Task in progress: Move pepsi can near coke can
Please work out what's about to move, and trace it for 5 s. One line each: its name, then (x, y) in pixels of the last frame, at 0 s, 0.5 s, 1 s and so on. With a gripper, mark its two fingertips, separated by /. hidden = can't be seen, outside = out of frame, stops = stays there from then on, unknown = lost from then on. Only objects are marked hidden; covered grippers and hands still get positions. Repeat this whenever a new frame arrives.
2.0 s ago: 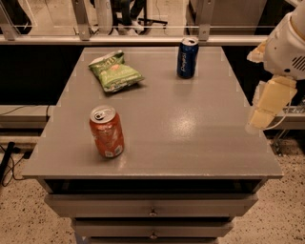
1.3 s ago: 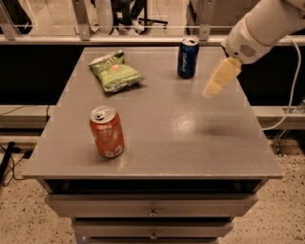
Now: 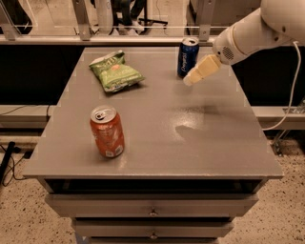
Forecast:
blue pepsi can: (188, 58) (188, 58) (188, 58) (186, 58) (183, 58) (182, 54) (179, 58) (176, 66) (173, 80) (170, 95) (169, 100)
robot gripper: (187, 82)/(211, 42) (175, 73)/(196, 42) (169, 66)/(186, 43) (168, 59)/(181, 44) (173, 54)/(179, 46) (173, 50)/(180, 42) (171, 54)/(177, 45) (168, 63)/(175, 53) (165, 78)/(173, 66) (163, 94)/(172, 80) (162, 100)/(172, 84)

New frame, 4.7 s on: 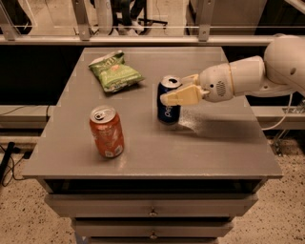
blue pepsi can: (169, 100) (169, 100) (169, 100) (147, 98) (132, 100) (133, 113) (135, 116) (136, 117) (136, 117) (141, 114) (145, 113)
robot gripper: (162, 100)/(172, 84) (162, 100)/(172, 84) (162, 100)/(172, 84) (140, 99)/(149, 81) (123, 102)/(133, 82) (128, 108)/(134, 88) (133, 112)/(138, 93) (135, 113)/(139, 94) (135, 115)/(140, 95) (140, 108)/(144, 91) (145, 112)/(151, 85)

